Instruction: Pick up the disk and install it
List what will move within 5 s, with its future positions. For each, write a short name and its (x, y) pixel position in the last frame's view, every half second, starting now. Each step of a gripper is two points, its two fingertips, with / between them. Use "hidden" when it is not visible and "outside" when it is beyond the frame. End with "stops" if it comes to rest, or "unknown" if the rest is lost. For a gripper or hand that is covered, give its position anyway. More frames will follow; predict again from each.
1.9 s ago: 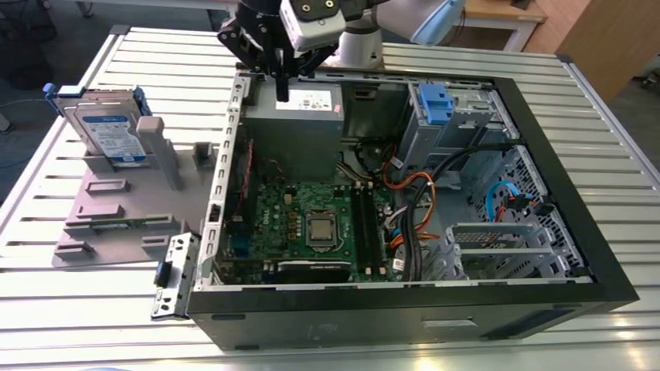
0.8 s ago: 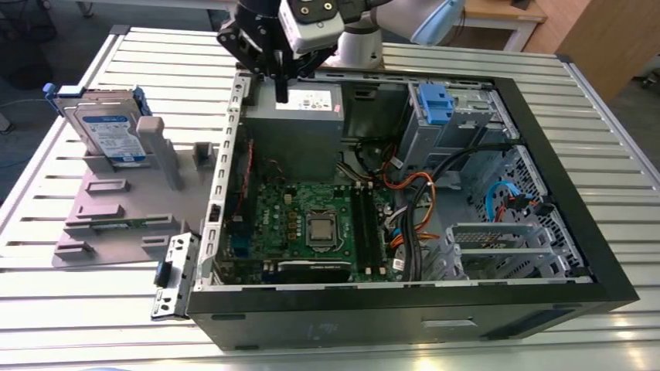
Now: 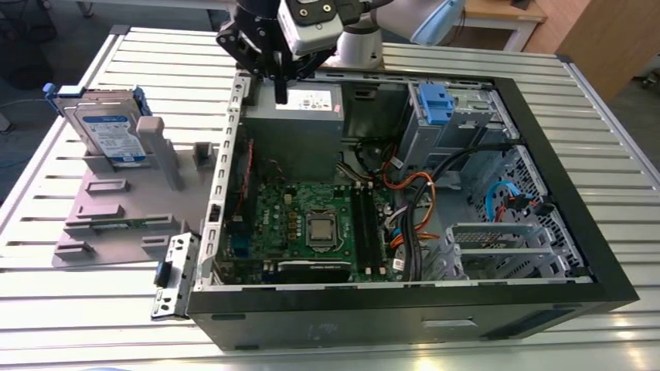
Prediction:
gripper: (286, 102)/(285, 102) (285, 103)/(285, 103) (285, 104)/(284, 104) (284, 104)/(284, 104) (284, 105)/(283, 105) (283, 106)/(283, 106) (282, 107)/(282, 107) (280, 107)/(279, 107) (276, 107)/(276, 107) (272, 107)/(272, 107) (270, 107)/(269, 107)

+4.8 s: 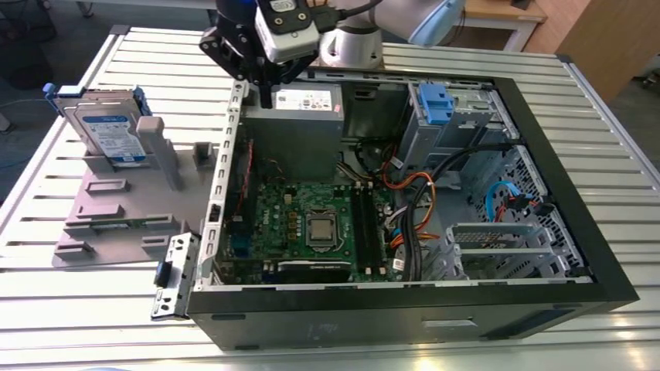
gripper: (271, 107)/(270, 107) (268, 107)/(268, 107) (266, 107)/(266, 107) (265, 107)/(264, 107) (263, 107)/(263, 107) (262, 107)/(261, 107) (260, 107)/(260, 107) (259, 107)/(258, 107) stops

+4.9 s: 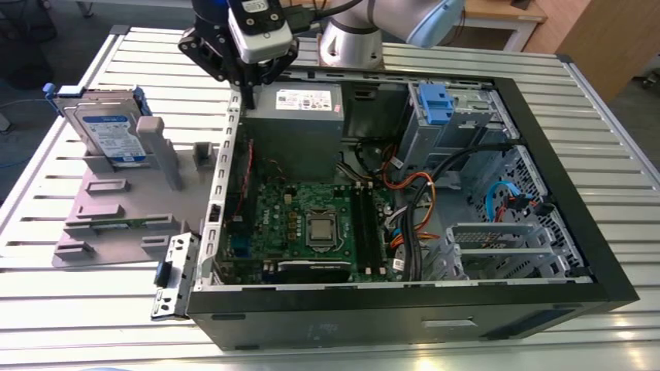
gripper: (254, 108)/(253, 108) (252, 108)/(252, 108) (251, 108)/(251, 108) (250, 108)/(249, 108) (248, 108)/(248, 108) (247, 108)/(246, 108) (245, 109)/(245, 109) (244, 109)/(243, 109) stops

